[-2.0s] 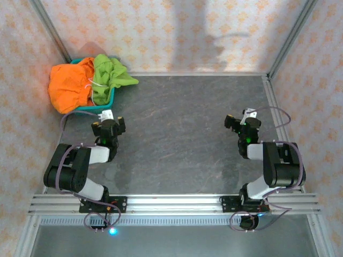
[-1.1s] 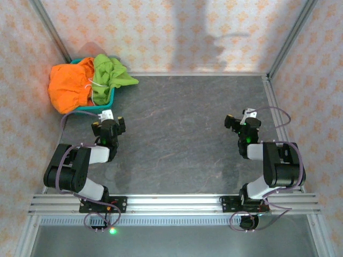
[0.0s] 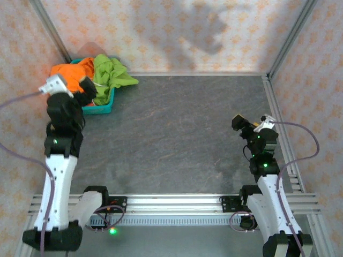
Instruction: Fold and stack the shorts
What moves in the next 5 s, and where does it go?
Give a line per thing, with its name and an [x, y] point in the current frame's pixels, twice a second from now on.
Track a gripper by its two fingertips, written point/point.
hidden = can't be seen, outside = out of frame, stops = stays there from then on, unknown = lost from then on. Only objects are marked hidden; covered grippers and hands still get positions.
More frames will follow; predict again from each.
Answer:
green shorts: [110, 78] [110, 78] [110, 78] [110, 78] [105, 59] [130, 62] [160, 93] [155, 87] [174, 112] [180, 113] [182, 113]
robot's left gripper: [62, 91]/[84, 79] [82, 71]/[100, 64] [93, 76]/[103, 72] [99, 72]/[99, 72] [91, 26]/[91, 26] [137, 17]/[137, 17] [157, 42]/[157, 42] [150, 36]/[150, 36] [192, 67]/[208, 71] [151, 95]/[167, 96] [158, 117]/[168, 117]
robot's right gripper: [239, 115]/[254, 123] [232, 123]/[246, 131] [230, 126]/[244, 133] [231, 128]/[245, 135] [232, 127]/[246, 134] [233, 127]/[248, 135] [233, 128]/[247, 136] [233, 128]/[247, 136] [235, 130]/[250, 140] [229, 132]/[243, 141] [228, 131]/[241, 141]

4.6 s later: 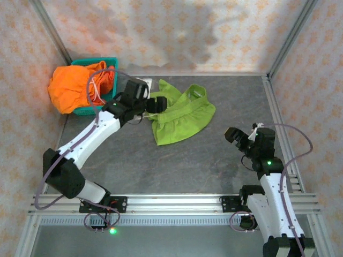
green shorts: [181, 114] [182, 113] [181, 109] [178, 102] [175, 95] [179, 116] [182, 133] [181, 133] stops
robot's left gripper: [149, 102]/[165, 102] [160, 117]/[169, 117] [155, 115]/[166, 115] [163, 114]/[163, 114] [185, 83]/[185, 83] [201, 134]/[215, 145] [141, 114]/[159, 114] [129, 126]/[146, 122] [127, 129]/[144, 124] [126, 128]/[140, 122] [140, 124]/[149, 119]
robot's right gripper: [228, 132]/[242, 141] [228, 131]/[242, 141] [228, 132]/[242, 142] [228, 132]/[241, 142] [231, 117]/[246, 127] [236, 116]/[251, 127] [196, 109]/[214, 110] [177, 116]/[192, 108] [179, 124]/[188, 114] [186, 116]/[186, 116] [188, 113]/[189, 113]

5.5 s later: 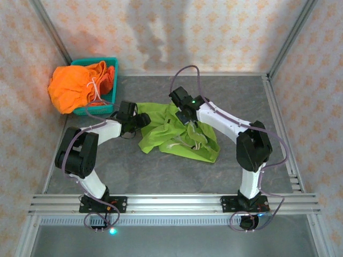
green shorts: [180, 131] [178, 125] [173, 105] [182, 111] [190, 118] [190, 118] [190, 118] [191, 117] [176, 96] [165, 88] [174, 100]
robot's left gripper: [139, 125]/[148, 120] [143, 118]/[143, 118] [127, 67]/[127, 67] [131, 69]/[132, 68] [131, 109]/[144, 102] [144, 133]/[151, 128] [149, 135]/[152, 133] [148, 112]/[148, 112] [113, 42]/[113, 42] [81, 7]/[81, 7] [133, 28]/[133, 28]
robot's right gripper: [189, 113]/[189, 113] [190, 112]/[190, 112] [221, 89]/[221, 89] [229, 95]/[229, 95] [228, 107]/[228, 107] [227, 110]/[227, 110] [228, 112]/[228, 112] [230, 110]/[230, 110] [237, 95]/[237, 95] [245, 87]/[246, 87] [238, 98]/[238, 98]

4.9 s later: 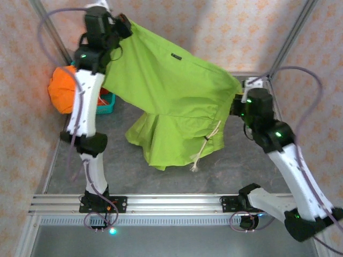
green shorts: [171, 98] [188, 114] [195, 121] [195, 121] [195, 121] [189, 118] stops
robot's left gripper: [124, 19]/[124, 19] [144, 67]/[158, 62] [133, 103]/[147, 98] [143, 126]/[152, 122] [148, 122]/[149, 121] [146, 97]/[146, 97] [131, 115]/[143, 110] [126, 145]/[135, 140] [129, 145]/[134, 142] [131, 140]/[132, 140] [131, 139]/[132, 139]
robot's right gripper: [240, 95]/[240, 95] [245, 85]/[259, 88] [227, 107]/[239, 114] [220, 130]/[231, 139] [220, 133]/[231, 141] [224, 141]/[235, 149] [224, 138]/[235, 147] [224, 138]/[233, 147] [224, 139]/[233, 148] [226, 145]/[232, 152] [225, 148]/[231, 155]

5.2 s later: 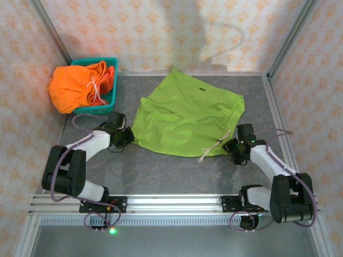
green shorts: [188, 117] [187, 116] [181, 106] [170, 114] [173, 115] [178, 115] [182, 114] [183, 114] [185, 113] stops
robot's left gripper: [131, 139]/[132, 139] [131, 136]/[131, 136] [118, 102]/[118, 102] [112, 89]/[112, 89] [120, 92]/[120, 92] [131, 86]/[131, 86] [132, 80]/[145, 73] [132, 124]/[143, 119] [137, 135]/[145, 131] [144, 135]/[148, 132] [145, 134]/[145, 134]
robot's right gripper: [225, 148]/[231, 156] [229, 149]/[229, 149] [235, 123]/[235, 123] [236, 123]/[236, 123] [233, 121]/[234, 121] [233, 113]/[233, 113] [242, 93]/[248, 104] [216, 100]/[224, 111] stops

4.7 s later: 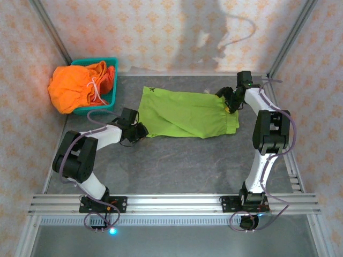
green shorts: [186, 113] [186, 113] [182, 113] [182, 113] [182, 113] [182, 113] [182, 112] [180, 114] [180, 117] [181, 118] [182, 119]
robot's left gripper: [145, 134]/[146, 133] [142, 133]/[142, 133] [134, 134]/[138, 132] [136, 140]/[140, 138] [138, 138]/[142, 136] [138, 135]/[142, 133] [139, 131]/[139, 131] [129, 128]/[129, 128] [123, 144]/[128, 141] [130, 125]/[143, 115] [144, 131]/[156, 122]
robot's right gripper: [217, 98]/[225, 108] [220, 100]/[228, 111] [220, 103]/[228, 113] [220, 103]/[228, 113] [220, 103]/[228, 113] [220, 103]/[228, 114] [220, 104]/[228, 114] [219, 105]/[227, 115] [217, 107]/[225, 116] [197, 108]/[208, 117] [198, 113]/[209, 121]

